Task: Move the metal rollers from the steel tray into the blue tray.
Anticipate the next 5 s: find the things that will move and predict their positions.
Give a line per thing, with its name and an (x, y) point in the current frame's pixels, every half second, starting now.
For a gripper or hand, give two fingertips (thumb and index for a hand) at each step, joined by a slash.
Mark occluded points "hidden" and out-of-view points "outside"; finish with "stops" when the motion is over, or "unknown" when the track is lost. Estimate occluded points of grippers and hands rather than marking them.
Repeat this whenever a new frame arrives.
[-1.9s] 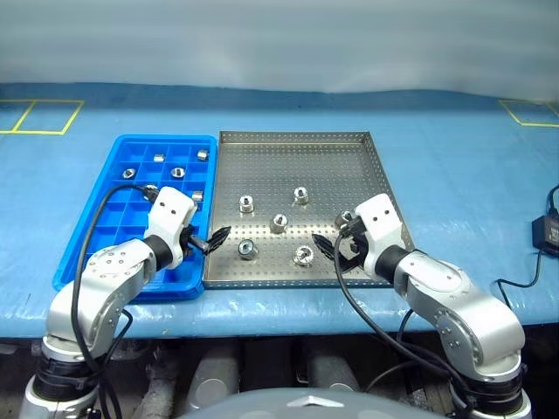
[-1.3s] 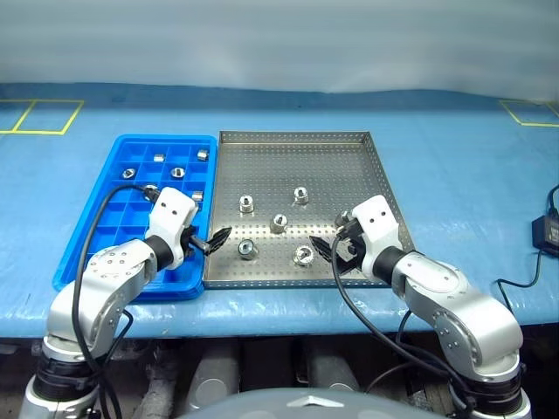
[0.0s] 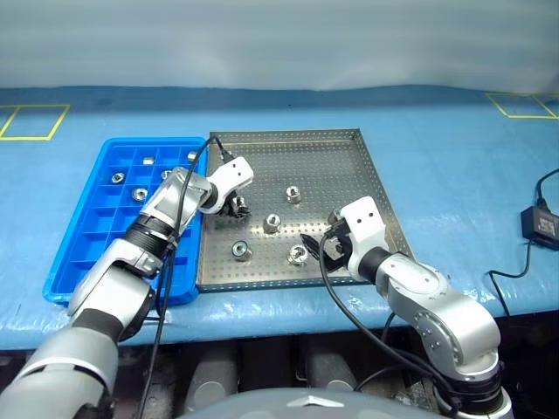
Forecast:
metal roller: (238, 205) (219, 174) hidden hidden hidden (107, 221) (103, 224) (100, 226) (95, 229) hidden (129, 209)
metal roller: (272, 223) (272, 223) hidden hidden hidden (277, 223) (273, 223) (266, 215) (251, 194) (175, 210) (145, 226)
metal roller: (241, 251) (242, 251) (248, 248) (255, 247) (253, 247) (248, 249) (242, 250) (239, 251) (236, 251) (252, 248) (257, 247)
metal roller: (293, 195) (294, 195) (301, 196) (310, 197) (308, 197) (301, 196) (295, 195) (291, 195) (286, 195) (307, 197) (313, 197)
metal roller: (336, 217) hidden hidden (355, 223) (351, 222) (344, 221) (338, 219) (334, 217) (330, 217) (350, 222) (357, 224)
left gripper: (250, 212)/(234, 197) (230, 179)/(213, 170) (181, 189)/(160, 185) (139, 208)/(118, 206) (142, 199)/(100, 200) (237, 186)/(200, 172) (276, 215)/(250, 196) (274, 225)/(257, 207) (256, 203)/(241, 189) (183, 214)/(164, 207) (155, 226)/(135, 222)
right gripper: (300, 234)/(332, 217) (287, 227)/(320, 208) (260, 229)/(292, 207) (238, 239)/(267, 213) (235, 242)/(264, 216) (285, 237)/(318, 218) (298, 235)/(332, 219) (295, 235)/(329, 218) (287, 235)/(320, 216) (264, 238)/(295, 216) (256, 240)/(286, 216)
human hand: outside outside outside outside outside outside (365, 195)/(359, 182) (297, 199)/(291, 190) (264, 195)/(260, 184) (325, 173)/(320, 164) (490, 327)/(485, 316)

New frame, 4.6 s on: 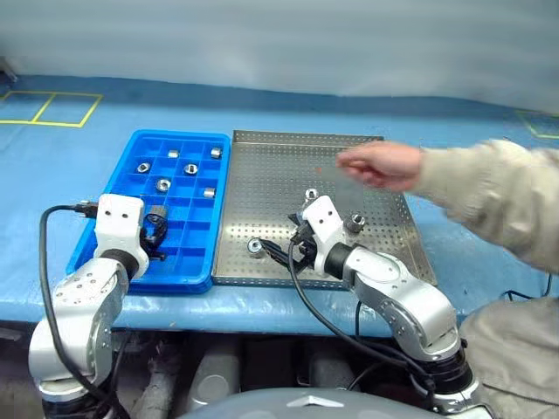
metal roller: hidden (129, 209) hidden hidden (97, 224) (99, 223) (99, 223) (100, 223) (100, 223) hidden hidden
metal roller: (157, 215) (142, 229) hidden hidden hidden hidden hidden hidden (125, 251) hidden hidden
metal roller: (256, 247) (258, 247) (255, 248) (246, 249) (238, 250) (249, 249) (259, 237) (267, 220) (265, 209) (226, 205) (186, 202)
metal roller: (312, 197) (314, 197) (309, 197) (299, 195) (292, 194) (292, 194) (292, 194) (293, 194) (295, 195) (302, 196) (309, 197)
metal roller: (355, 223) (357, 224) (354, 223) (343, 220) (335, 218) hidden hidden hidden (338, 218) (345, 221) (352, 224)
metal roller: hidden hidden (311, 256) (303, 255) (296, 255) (296, 255) (297, 255) (297, 255) (298, 255) hidden hidden
left gripper: (166, 218)/(146, 213) (153, 228)/(132, 224) (199, 204)/(157, 190) (228, 242)/(202, 216) (249, 272)/(238, 237) (248, 272)/(238, 237) (258, 253)/(246, 226) (271, 230)/(256, 211) (273, 216)/(256, 202) (235, 212)/(216, 201) (196, 209)/(177, 200)
right gripper: (259, 239)/(289, 216) (256, 240)/(286, 216) (272, 237)/(303, 216) (283, 238)/(316, 219) (293, 240)/(326, 223) (293, 242)/(326, 224) (292, 239)/(326, 221) (292, 236)/(326, 219) (288, 235)/(322, 217) (267, 239)/(297, 217) (245, 244)/(273, 217)
human hand: (342, 168)/(336, 160) (527, 367)/(522, 355) outside outside (261, 244)/(243, 244) (261, 259)/(251, 236) outside outside outside outside outside

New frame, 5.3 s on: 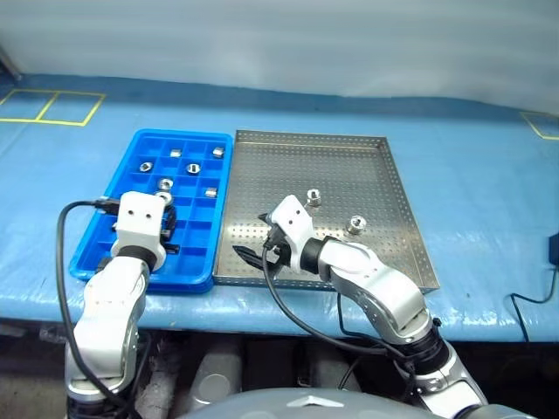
metal roller: hidden (144, 200) (133, 206) (113, 217) (113, 217) (113, 217) (124, 211) (158, 196) (196, 181) hidden (211, 176)
metal roller: hidden (167, 226) (151, 233) (131, 241) (132, 240) (132, 240) hidden (186, 212) (206, 206) (225, 201) (220, 201)
metal roller: (162, 200) hidden hidden (91, 271) (91, 271) (91, 271) (101, 262) hidden (173, 217) (187, 212) (182, 213)
metal roller: (314, 197) (329, 201) (320, 199) (301, 196) (302, 196) (303, 190) (265, 173) (231, 178) (225, 187) (228, 176) (242, 174)
metal roller: (356, 225) (371, 232) hidden hidden hidden hidden (362, 227) (383, 238) (418, 259) (438, 274) (433, 270)
left gripper: (173, 207)/(153, 200) (140, 232)/(117, 228) (190, 227)/(159, 220) (271, 225)/(234, 206) (284, 249)/(252, 225) (290, 252)/(259, 227) (246, 226)/(206, 217) (202, 220)/(156, 221) (195, 225)/(148, 228) (203, 220)/(156, 221) (212, 219)/(166, 217)
right gripper: (232, 246)/(259, 216) (226, 259)/(249, 226) (258, 239)/(286, 216) (292, 204)/(324, 192) (289, 197)/(317, 189) (292, 188)/(313, 183) (257, 173)/(274, 167) (224, 181)/(240, 172) (217, 190)/(233, 180) (219, 179)/(236, 169) (233, 176)/(250, 167)

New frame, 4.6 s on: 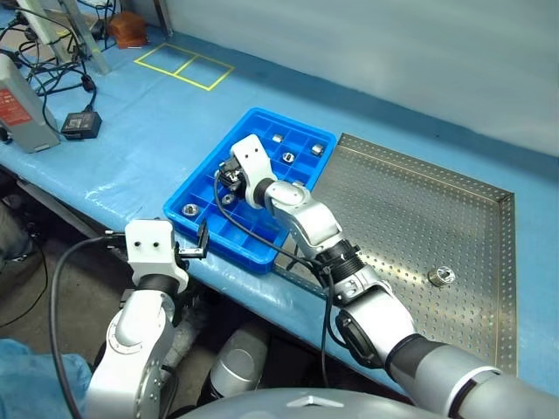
metal roller: hidden (211, 176) (197, 180) (130, 208) (100, 225) (102, 225) (102, 225) (103, 224) (109, 219) (113, 216) (114, 216)
metal roller: (228, 200) (218, 202) (206, 204) (146, 231) (120, 248) (121, 247) (121, 247) (123, 246) (128, 242) (131, 239) (132, 238)
metal roller: (190, 210) (180, 214) hidden (106, 258) (79, 280) (81, 279) (81, 279) (82, 278) (87, 273) (90, 269) (91, 268)
metal roller: (229, 174) (245, 174) (246, 192) (184, 207) (158, 218) (160, 217) (160, 217) (161, 217) (166, 214) (170, 212) (171, 211)
metal roller: (441, 277) (431, 269) (419, 259) (360, 228) (333, 218) (334, 215) (319, 201) (288, 215) (292, 215) (296, 218) (281, 205)
metal roller: hidden hidden hidden (315, 261) (294, 255) (296, 255) (296, 255) (297, 255) (301, 256) stops
left gripper: (205, 219)/(158, 219) (213, 219)/(168, 216) (222, 216)/(177, 212) (276, 219)/(238, 205) (303, 244)/(270, 220) (304, 264)/(274, 235) (303, 263)/(273, 234) (301, 261)/(271, 233) (292, 257)/(262, 230) (290, 257)/(258, 232) (277, 250)/(244, 226)
right gripper: (220, 176)/(237, 167) (237, 175)/(253, 168) (238, 188)/(261, 174) (343, 186)/(380, 181) (333, 205)/(367, 201) (321, 216)/(351, 212) (319, 216)/(347, 212) (312, 216)/(341, 210) (282, 211)/(313, 203) (282, 214)/(306, 208) (271, 204)/(290, 198)
human hand: outside outside outside outside (389, 172)/(385, 163) (341, 215)/(328, 201) (327, 198)/(312, 189) (294, 203)/(279, 182) outside outside outside

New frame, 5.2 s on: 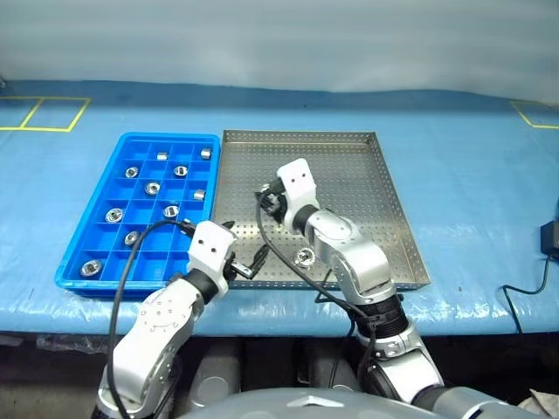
metal roller: (114, 216) (135, 204) (144, 200) (138, 203) (113, 216) (109, 220) (113, 216) (138, 205) (186, 186) (223, 177) (236, 173)
metal roller: (132, 238) (151, 228) (159, 224) (154, 227) (131, 239) (127, 242) (132, 239) (154, 229) (196, 211) (231, 202) (241, 198)
metal roller: (91, 268) (110, 254) (118, 248) (112, 252) (90, 269) (86, 274) (90, 269) (113, 254) (157, 227) (192, 212) (203, 206)
metal roller: (171, 211) (190, 205) (197, 204) (191, 206) (169, 214) (165, 216) (169, 215) (183, 210) hidden hidden (302, 197)
metal roller: (269, 195) (208, 215) (200, 228) (209, 231) (190, 239) (187, 240) (191, 238) (203, 235) hidden hidden hidden
metal roller: (305, 258) hidden hidden hidden (305, 259) (303, 258) (294, 243) (248, 204) (204, 219) (227, 220) (242, 224)
left gripper: (268, 244)/(234, 222) (241, 256)/(200, 239) (246, 261)/(206, 240) (265, 255)/(228, 230) (284, 256)/(250, 228) (288, 269)/(258, 237) (274, 259)/(240, 234) (239, 241)/(196, 227) (224, 263)/(177, 249) (229, 259)/(183, 245) (237, 257)/(191, 240)
right gripper: (259, 196)/(278, 189) (197, 222)/(216, 207) (196, 230)/(218, 213) (229, 225)/(256, 207) (284, 236)/(312, 226) (293, 259)/(313, 251) (285, 246)/(303, 237) (240, 210)/(257, 197) (195, 227)/(213, 212) (217, 229)/(236, 214) (231, 235)/(252, 216)
human hand: outside outside outside outside outside outside outside outside (332, 186)/(331, 176) (296, 188)/(290, 173) (305, 203)/(296, 190)

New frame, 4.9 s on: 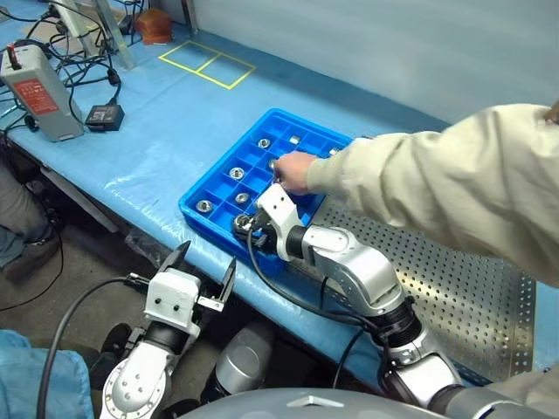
metal roller: (237, 173) (232, 175) (216, 179) (160, 196) (121, 214) (122, 213) (122, 213) (134, 206) (169, 191) (193, 182) (197, 181)
metal roller: (242, 198) (238, 199) (224, 203) (173, 220) (137, 236) (139, 236) (139, 236) (149, 229) (180, 215) (202, 206) (205, 205)
metal roller: (204, 206) (200, 208) (186, 214) (134, 240) (97, 264) (99, 263) (99, 263) (109, 255) (141, 235) (163, 222) (167, 219)
metal roller: (279, 181) (370, 247) hidden (304, 239) (275, 234) (277, 234) (285, 231) (255, 195) (222, 181) (229, 186) (241, 195)
metal roller: hidden hidden (273, 223) (226, 228) (194, 237) (197, 236) (197, 236) (205, 232) (232, 226) (251, 222) (254, 222)
metal roller: (242, 223) (241, 230) (235, 234) hidden (151, 270) (153, 270) (153, 270) (152, 270) hidden (206, 241) (209, 239)
left gripper: (236, 257)/(190, 241) (241, 255)/(196, 238) (254, 250)/(212, 231) (278, 250)/(240, 225) (282, 250)/(246, 226) (273, 250)/(236, 228) (272, 251)/(235, 229) (249, 242)/(208, 227) (220, 236)/(174, 229) (224, 234)/(178, 227) (232, 230)/(187, 220)
right gripper: (233, 230)/(252, 216) (231, 242)/(259, 213) (265, 209)/(295, 192) (302, 211)/(333, 199) (288, 219)/(317, 207) (272, 223)/(299, 212) (276, 233)/(294, 224) (247, 199)/(264, 189) (215, 186)/(231, 175) (218, 187)/(237, 175) (221, 186)/(247, 170)
human hand: (283, 186)/(275, 173) (402, 286)/(391, 273) (522, 409)/(516, 400) outside outside outside outside outside outside outside outside

